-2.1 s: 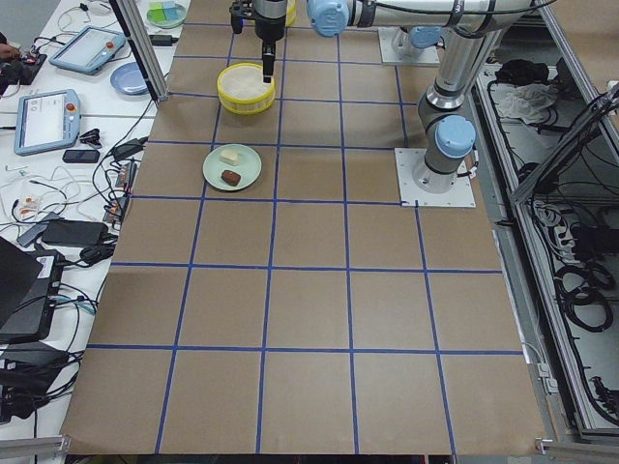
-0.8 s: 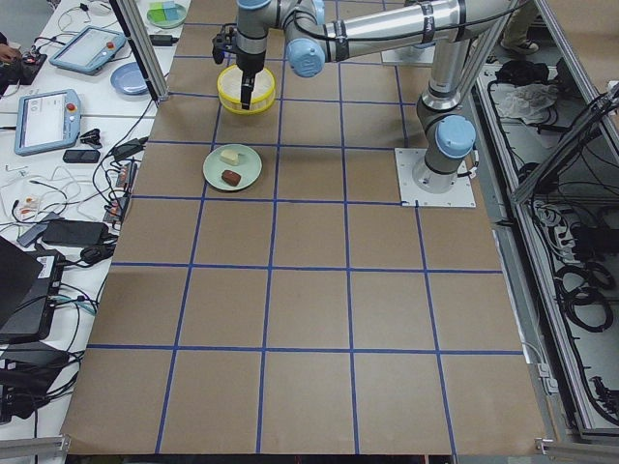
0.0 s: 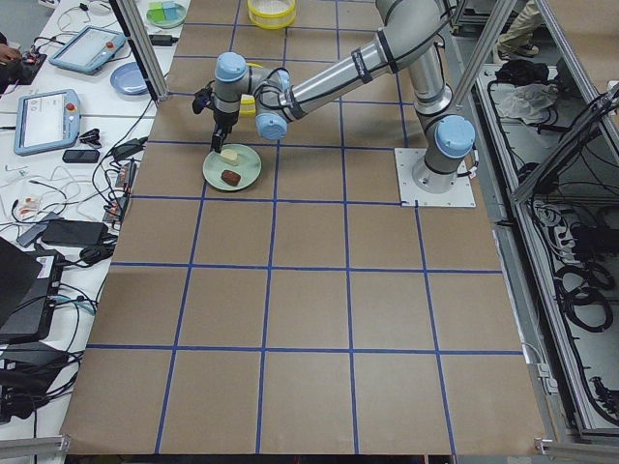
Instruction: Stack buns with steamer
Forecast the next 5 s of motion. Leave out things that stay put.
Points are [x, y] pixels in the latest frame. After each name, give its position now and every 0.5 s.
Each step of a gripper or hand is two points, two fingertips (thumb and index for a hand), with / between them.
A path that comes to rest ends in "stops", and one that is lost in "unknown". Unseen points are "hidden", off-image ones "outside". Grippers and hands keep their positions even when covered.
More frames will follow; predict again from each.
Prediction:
pale yellow bun: [229, 156] [228, 155] [226, 152] [229, 114] [232, 90] [236, 91] [239, 93] [242, 94] hidden hidden hidden
yellow steamer tier: [272, 10] [272, 10] [272, 10] [272, 10] [272, 10] [272, 10] [272, 10] [271, 9] [270, 5] [258, 13] [250, 25]
robot's left gripper: [219, 151]/[228, 133] [223, 166]/[232, 150] [221, 157]/[223, 153] [218, 119]/[219, 116] [232, 88]/[232, 86] [240, 92]/[239, 81] [241, 96]/[239, 74] [237, 97]/[237, 76] [224, 120]/[227, 101] [218, 157]/[225, 139] [217, 177]/[227, 159]
robot's right gripper: outside outside outside outside outside outside outside outside outside outside [250, 14]/[250, 13]

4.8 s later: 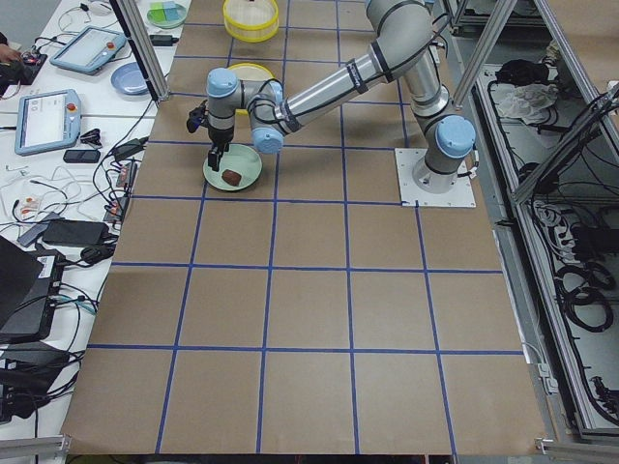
brown bun: [231, 178] [231, 178] [231, 178] [229, 146] [225, 105] [231, 82] [238, 67] [238, 74] [239, 80] stops
yellow steamer tier: [251, 17] [248, 34] [245, 51] [244, 63] [244, 72] stops
robot's left gripper: [216, 169]/[225, 151] [221, 183]/[231, 165] [225, 183]/[229, 175] [219, 159]/[219, 156] [220, 109]/[219, 106] [228, 77]/[227, 74] [233, 66]/[231, 63] [238, 73]/[229, 51] [241, 73]/[232, 49] [241, 90]/[240, 69] [246, 98]/[248, 79]
robot's right gripper: [253, 1]/outside [250, 26]/[250, 25] [252, 40]/[253, 39] [252, 49]/[253, 48] [251, 55]/[252, 54] [254, 57]/[255, 56] [253, 58]/[254, 57] [252, 58]/[253, 57] [250, 58]/[254, 51] [250, 29]/[255, 18] outside

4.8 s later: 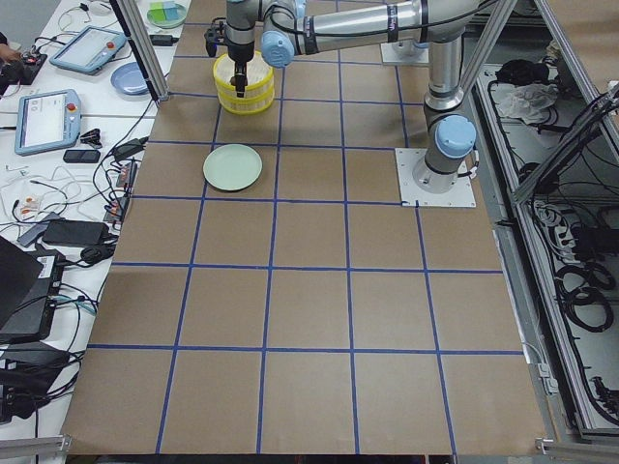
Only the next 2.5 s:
human hand: [16, 50]/[20, 55] [16, 48]/[22, 47] [15, 47]/[22, 42] [12, 47]/[19, 45] [10, 47]/[15, 47] outside
robot's left gripper: [241, 98]/[241, 78] [255, 94]/[257, 74] [266, 83]/[268, 65] [267, 84]/[268, 64] [266, 89]/[267, 70] [268, 93]/[268, 73]
robot's right gripper: [264, 6]/outside outside outside outside outside outside

